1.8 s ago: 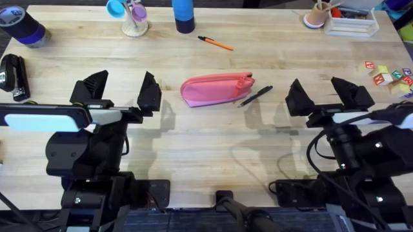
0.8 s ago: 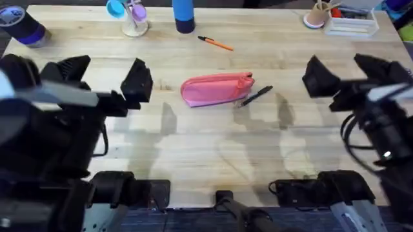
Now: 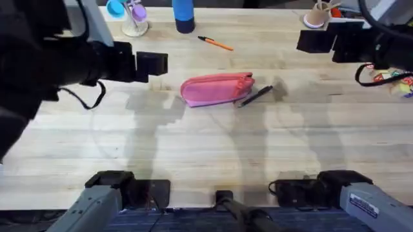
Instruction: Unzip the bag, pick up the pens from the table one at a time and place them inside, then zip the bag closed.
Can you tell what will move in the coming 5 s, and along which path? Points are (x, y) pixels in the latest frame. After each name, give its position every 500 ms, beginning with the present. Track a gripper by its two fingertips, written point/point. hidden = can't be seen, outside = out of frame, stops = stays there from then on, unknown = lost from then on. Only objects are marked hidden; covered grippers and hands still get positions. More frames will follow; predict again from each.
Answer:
robot's left gripper: (123, 58)/(159, 61) (168, 66)/(185, 93) (170, 60)/(186, 88) (173, 68)/(187, 92) (181, 72)/(193, 92) (191, 82)/(193, 85) stops
robot's right gripper: (305, 38)/(341, 38) (304, 41)/(342, 35) (303, 42)/(342, 34) (304, 42)/(342, 34) (304, 42)/(342, 34) (304, 42)/(342, 34) (290, 47)/(322, 44) (263, 69)/(290, 74) (244, 81)/(270, 82) (243, 80)/(269, 84) (239, 81)/(265, 89)

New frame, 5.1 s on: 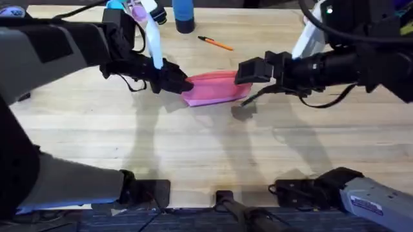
robot's right gripper: (238, 80)/(264, 88) (231, 76)/(256, 84) (226, 75)/(250, 82) (229, 76)/(245, 80) (237, 77)/(241, 79) (241, 76)/(243, 77) (242, 74)/(244, 75) (242, 73)/(242, 73) (232, 71)/(232, 71) (203, 74)/(203, 74) (186, 78)/(186, 78)

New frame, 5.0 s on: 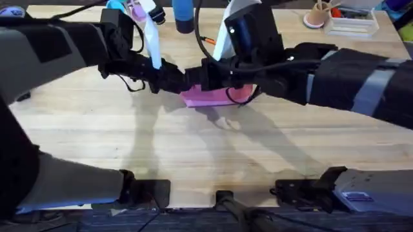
robot's left gripper: (191, 84)/(191, 84) (191, 83)/(191, 83) (191, 83)/(191, 83) (188, 73)/(196, 87) (185, 68)/(196, 88) (172, 69)/(188, 99) (166, 69)/(184, 101) stops
robot's right gripper: (186, 78)/(186, 78) (181, 77)/(192, 76) (198, 78)/(226, 61) (207, 73)/(232, 46) (214, 82)/(236, 51) (216, 79)/(231, 52) (229, 50)/(229, 50) (228, 62)/(228, 62) (227, 69)/(227, 69) (225, 76)/(225, 76) (223, 80)/(223, 80)

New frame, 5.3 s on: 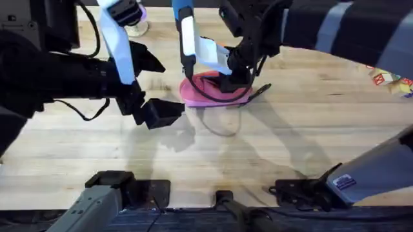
robot's right gripper: (220, 86)/(220, 86) (220, 92)/(219, 81) (221, 101)/(219, 74) (231, 98)/(229, 67) (249, 93)/(250, 59) (267, 84)/(273, 52) (279, 89)/(274, 57) (272, 98)/(265, 69) (267, 103)/(259, 79) (265, 105)/(257, 82) (259, 93)/(258, 90)

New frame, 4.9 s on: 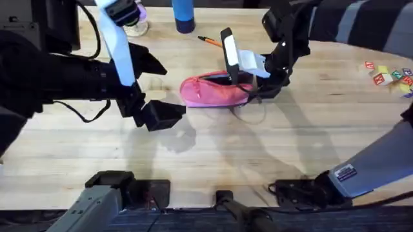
robot's right gripper: (259, 95)/(257, 88) (259, 92)/(259, 92) (262, 95)/(262, 95) (275, 102)/(275, 102) (270, 71)/(269, 71) (267, 61)/(267, 61) (261, 60)/(261, 60) (250, 65)/(250, 65) (233, 71)/(233, 71) (219, 75)/(219, 75) (219, 81)/(215, 75)

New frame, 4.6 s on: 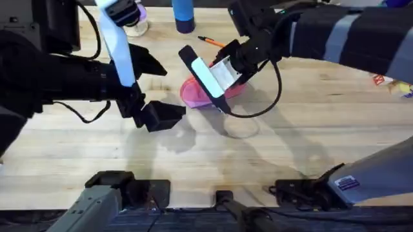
robot's right gripper: (218, 76)/(218, 76) (222, 86)/(213, 73) (231, 97)/(213, 74) (233, 93)/(217, 66) (230, 73)/(237, 39) (211, 30)/(229, 2) (205, 28)/(224, 9) (204, 37)/(220, 18) (208, 46)/(222, 28) (213, 45)/(221, 35) (216, 44)/(216, 44)

